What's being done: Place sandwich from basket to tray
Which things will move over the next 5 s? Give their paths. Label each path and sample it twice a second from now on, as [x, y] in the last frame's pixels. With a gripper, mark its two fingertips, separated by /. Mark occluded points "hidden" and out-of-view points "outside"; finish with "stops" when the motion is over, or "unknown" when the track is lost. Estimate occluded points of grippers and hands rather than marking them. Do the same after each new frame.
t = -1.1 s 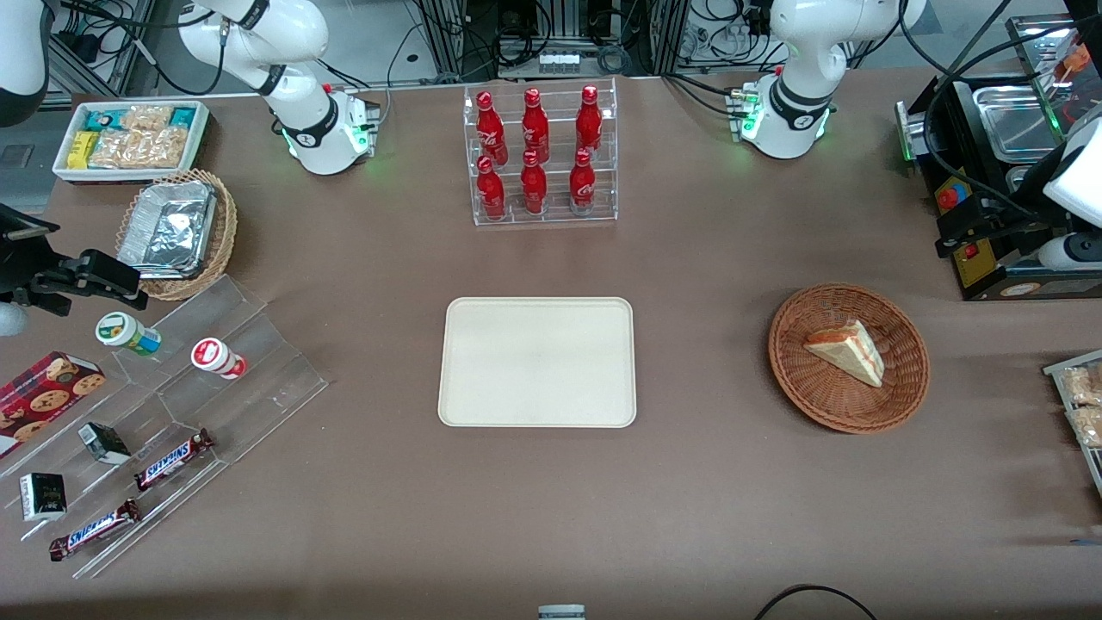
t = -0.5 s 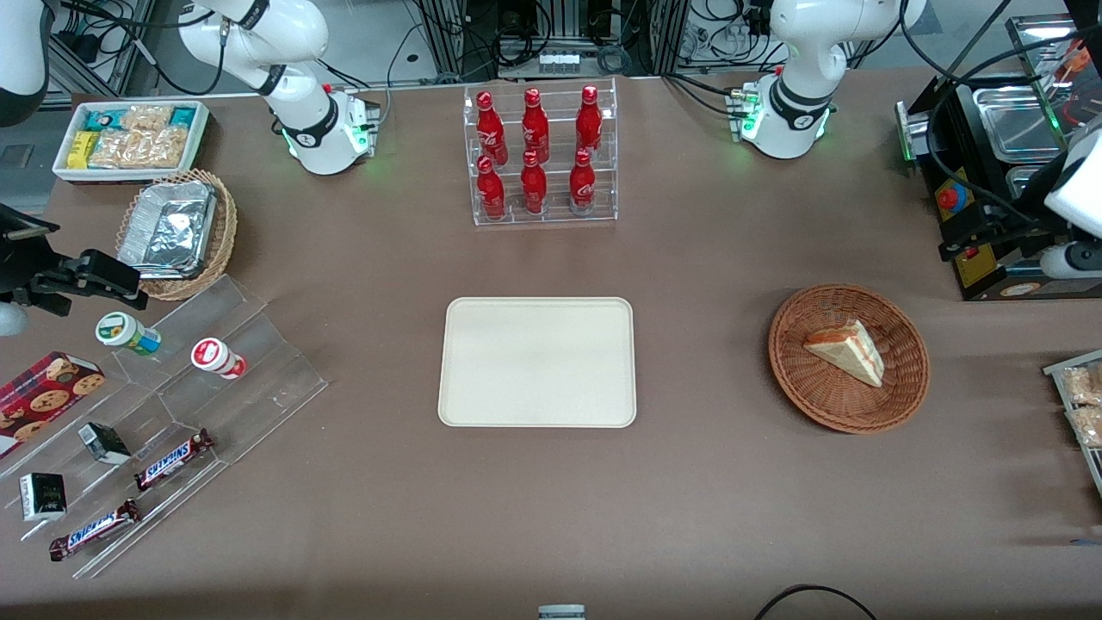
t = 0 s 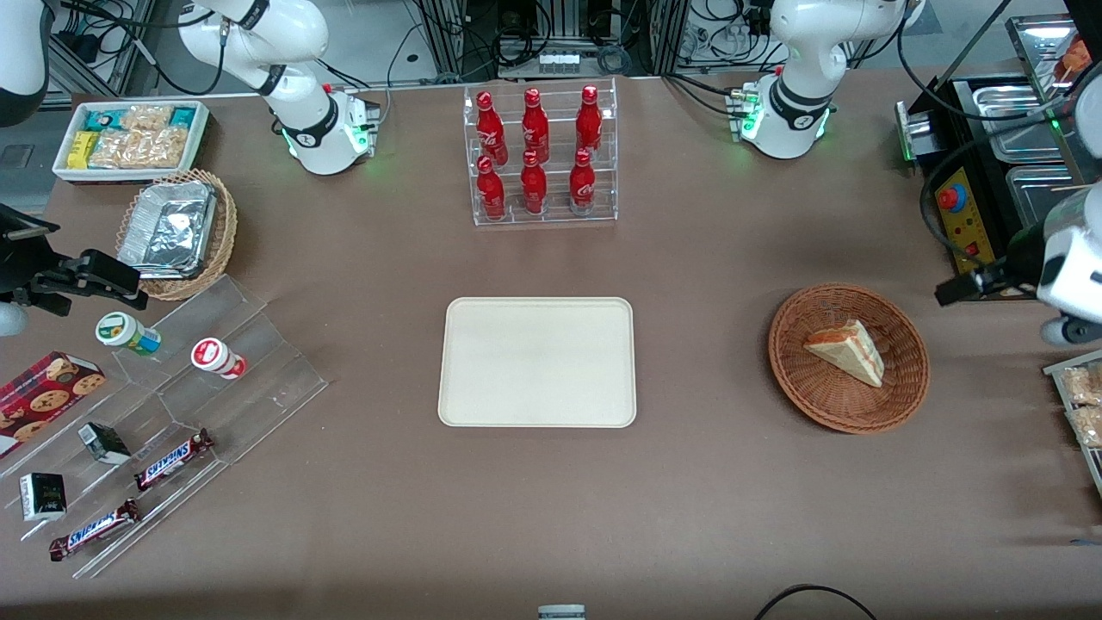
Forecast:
triangular sandwich: [849, 351] [849, 351] [849, 351] [849, 351] [829, 349] [796, 345] [732, 343] [657, 341] [603, 342] [593, 349] [591, 354]
gripper: [941, 298]/[1003, 277] [895, 349]/[931, 311] [863, 357]/[882, 316] [843, 363]/[859, 325] [841, 354]/[848, 337] [807, 343]/[815, 331] [700, 325]/[712, 319] [625, 310]/[637, 307] [598, 320]/[609, 319] [593, 331]/[605, 330] [586, 342]/[600, 341]

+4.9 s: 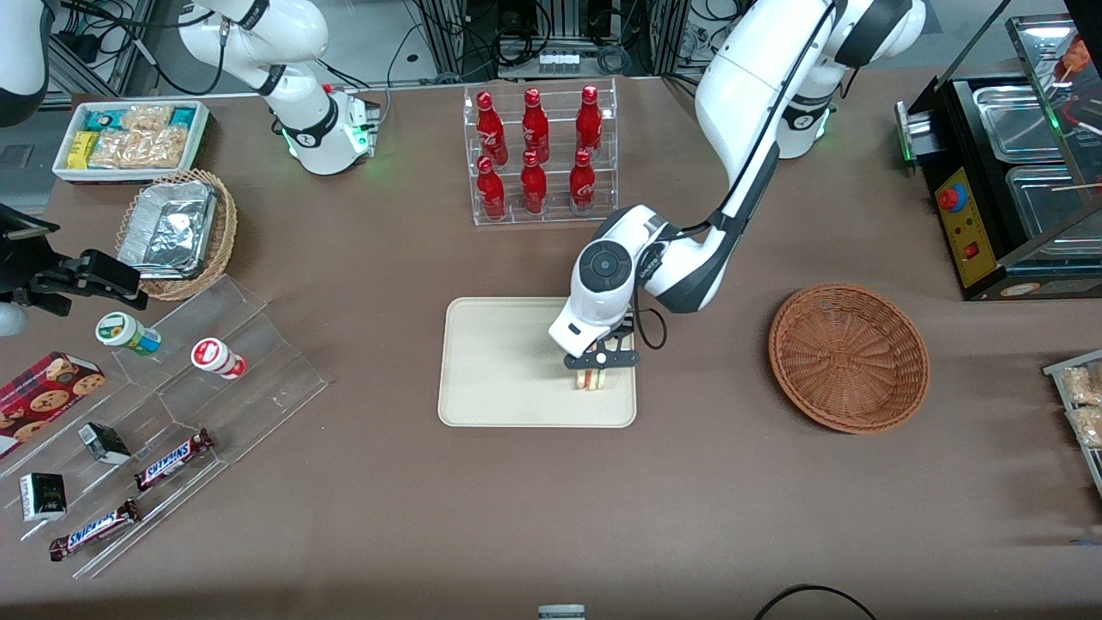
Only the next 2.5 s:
gripper: [587, 341]/[601, 340] [572, 345]/[611, 342] [604, 337]/[654, 323] [752, 327]/[808, 311] [839, 282]/[903, 270] [886, 265]/[954, 259]

